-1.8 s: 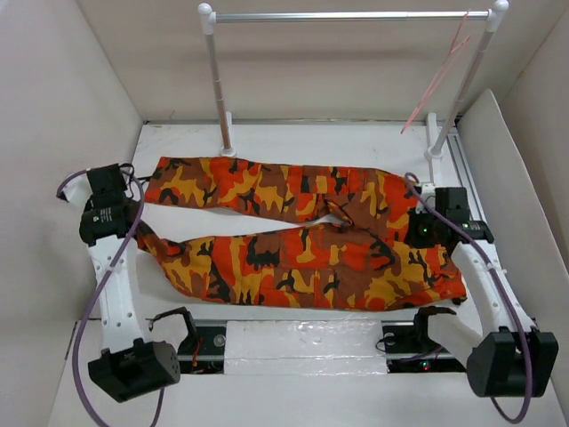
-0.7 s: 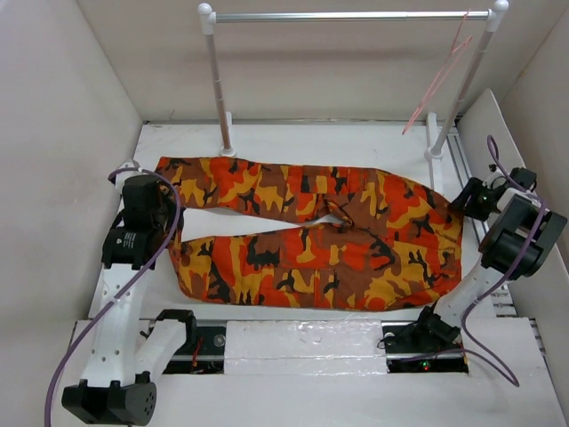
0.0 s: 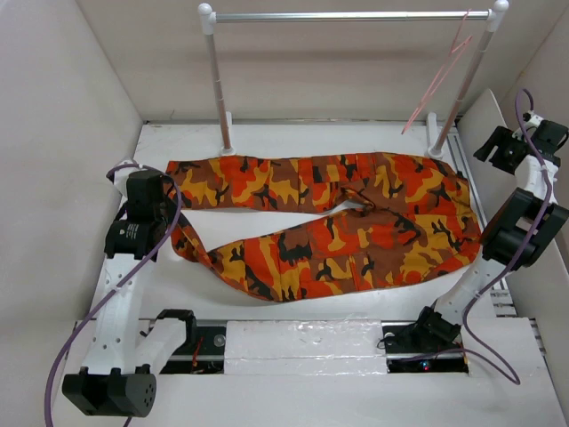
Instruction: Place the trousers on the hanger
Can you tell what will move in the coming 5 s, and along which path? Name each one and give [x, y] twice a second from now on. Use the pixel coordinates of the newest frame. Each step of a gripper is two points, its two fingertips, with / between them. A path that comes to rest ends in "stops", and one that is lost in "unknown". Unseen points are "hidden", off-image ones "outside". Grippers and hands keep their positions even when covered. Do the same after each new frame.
orange camouflage trousers: [340, 220] [340, 220] [340, 220] [341, 216] [333, 202] [320, 186] [324, 176] stops
robot's left gripper: [166, 205]/[169, 204] [168, 202]/[170, 200] [165, 204]/[167, 202] [150, 194]/[153, 192] [146, 187]/[148, 185] [128, 160]/[130, 158] [135, 172]/[158, 156] [147, 170]/[154, 161] [160, 170]/[168, 157] [167, 168]/[168, 166] [153, 159]/[155, 157]
robot's right gripper: [475, 155]/[493, 163] [473, 239]/[489, 252] [463, 253]/[472, 266] [481, 258]/[481, 258] [487, 195]/[487, 195] [463, 155]/[463, 155] [442, 150]/[458, 159] [444, 155]/[444, 155] [396, 188]/[401, 188] [386, 196]/[391, 196] [383, 201]/[388, 201]

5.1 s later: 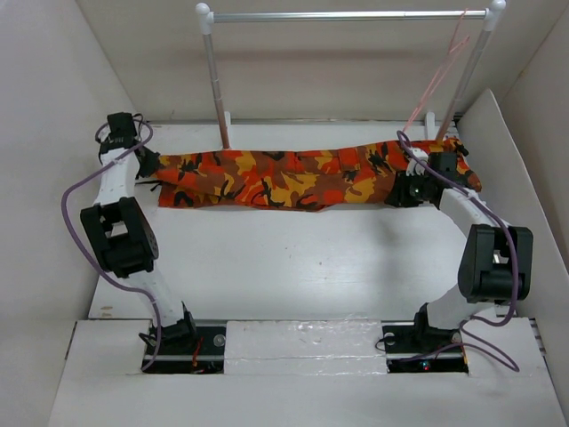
orange camouflage trousers: [325, 176] [325, 178] [325, 178] [327, 186] [334, 209] [334, 209] [334, 209] [336, 212] [349, 225] [360, 228] [365, 228]
robot's left gripper: [154, 171]/[155, 169] [141, 210]/[157, 190] [190, 209]/[210, 194] [156, 218]/[166, 205] [153, 235]/[161, 222] [236, 191]/[251, 183] [244, 191]/[259, 185] [226, 204]/[236, 198] [245, 234]/[257, 229] [319, 234]/[331, 235] [360, 267]/[363, 267]
robot's right gripper: [385, 201]/[389, 201] [392, 200]/[405, 201] [407, 197]/[419, 207] [413, 213]/[413, 213] [404, 253]/[417, 260] [449, 234]/[464, 249] [458, 238]/[469, 259] [469, 234]/[469, 234] [509, 178]/[509, 178] [470, 163]/[470, 163] [438, 131]/[438, 131]

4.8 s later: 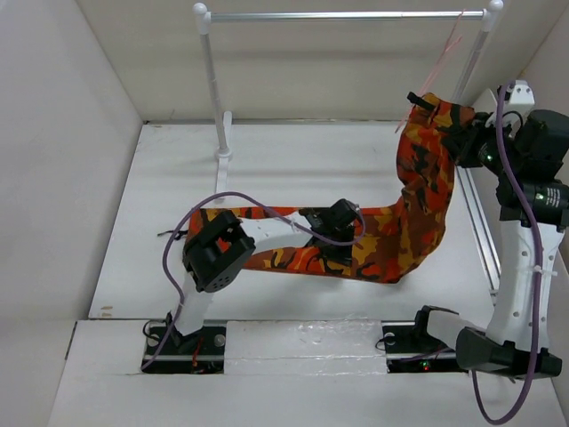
orange camouflage trousers: [360, 224] [374, 234] [339, 246] [299, 285] [295, 288] [295, 288] [297, 286] [307, 276] [316, 266] [319, 265] [314, 252]
robot's left gripper: [349, 262]/[352, 263] [405, 279]/[408, 279] [282, 242]/[285, 240] [193, 231]/[199, 222] [239, 262]/[267, 248] [231, 269]/[257, 259] [247, 262]/[249, 261] [224, 195]/[236, 191] [197, 253]/[223, 237] [207, 282]/[229, 261] [229, 270]/[231, 267]
robot's right gripper: [445, 137]/[445, 137] [408, 132]/[408, 132] [332, 163]/[332, 163] [235, 283]/[244, 263] [355, 222]/[361, 218] [375, 252]/[393, 247] [379, 249]/[379, 249] [389, 236]/[389, 236] [398, 231]/[398, 231] stops

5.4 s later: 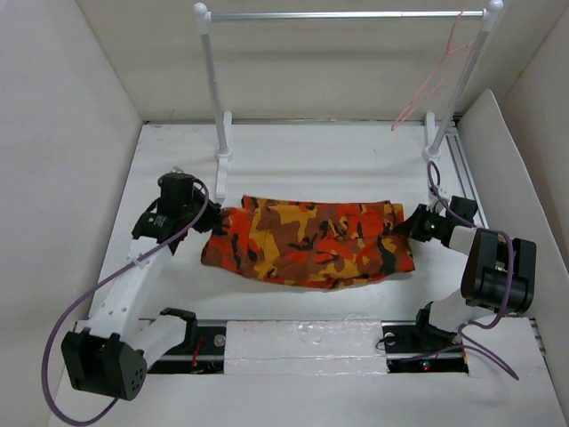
orange camouflage trousers: [310, 242] [309, 239] [309, 234] [289, 233] [277, 233] stops
pink wire hanger: [439, 71] [438, 70] [438, 70] [438, 70] [439, 71] [438, 70] [439, 71] [438, 71] [432, 68] [426, 62] [414, 98]
robot's left gripper: [223, 216]/[225, 213] [216, 217]/[219, 215] [192, 206]/[214, 189] [256, 224]/[275, 215] [232, 211]/[246, 202] [276, 259]/[278, 258] [281, 223]/[284, 223] [272, 233]/[280, 232] [268, 241]/[276, 240] [266, 238]/[276, 237] [286, 157]/[304, 157]
robot's right gripper: [396, 228]/[396, 228] [397, 230]/[397, 230] [396, 230]/[397, 231] [367, 225]/[367, 225] [366, 207]/[373, 205] [363, 262]/[363, 262] [383, 159]/[393, 155] [419, 88]/[437, 89] [397, 87]/[409, 91] [395, 91]/[395, 91] [393, 129]/[393, 129]

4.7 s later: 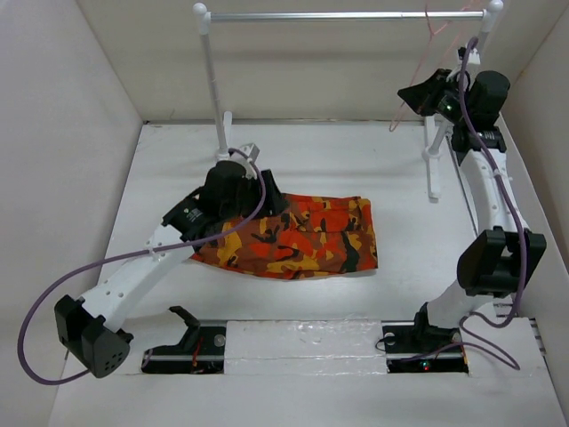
orange camouflage trousers: [277, 234] [277, 234] [277, 234] [277, 234] [277, 234] [277, 234] [279, 234] [292, 235] [309, 236] [312, 232] [313, 231]
pink wire hanger: [429, 60] [402, 130] [385, 182] [378, 196] [371, 221] [370, 234] [367, 237] [358, 232] [307, 231] [300, 240] [302, 229]
robot's left gripper: [271, 204]/[288, 203] [308, 148]/[326, 148] [357, 185]/[376, 186] [371, 191]/[377, 190] [367, 215]/[370, 215] [364, 228]/[366, 227] [357, 233]/[360, 232] [343, 225]/[345, 224] [292, 227]/[295, 226] [290, 231]/[292, 231] [299, 215]/[302, 215]
robot's right gripper: [399, 90]/[399, 90] [382, 170]/[382, 170] [369, 218]/[369, 218] [366, 229]/[366, 229] [378, 244]/[390, 240] [377, 235]/[380, 234] [366, 234]/[375, 232] [386, 229]/[386, 229] [405, 234]/[405, 234] [404, 224]/[404, 224] [402, 223]/[408, 224]

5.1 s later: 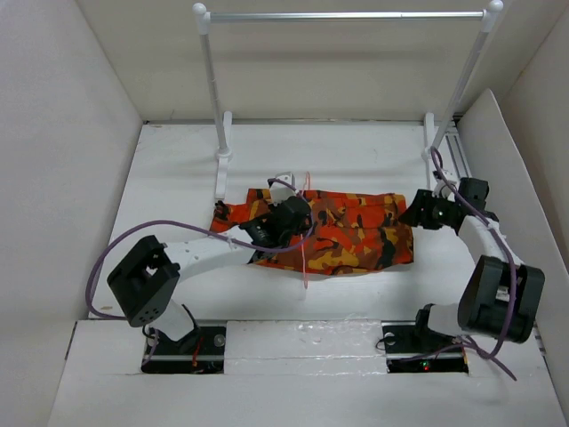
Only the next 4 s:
orange camouflage trousers: [313, 230] [305, 217] [297, 207] [309, 178] [342, 145] [414, 131] [392, 133] [402, 133] [400, 133]
pink wire hanger: [303, 226] [312, 175] [309, 161] [315, 143] [366, 95] [426, 67] [427, 77] stops
robot's left gripper: [300, 215]/[302, 214] [313, 153]/[316, 152] [312, 152]/[315, 152] [295, 138]/[317, 136] [240, 124]/[277, 118] [240, 224]/[273, 218] [235, 233]/[266, 224] [239, 212]/[274, 204] [242, 201]/[278, 194]
robot's right gripper: [398, 218]/[409, 219] [335, 200]/[347, 188] [288, 192]/[297, 186] [291, 183]/[291, 183] [340, 120]/[340, 120] [398, 80]/[398, 80] [405, 95]/[405, 95] [437, 79]/[448, 87] [423, 169]/[443, 170]

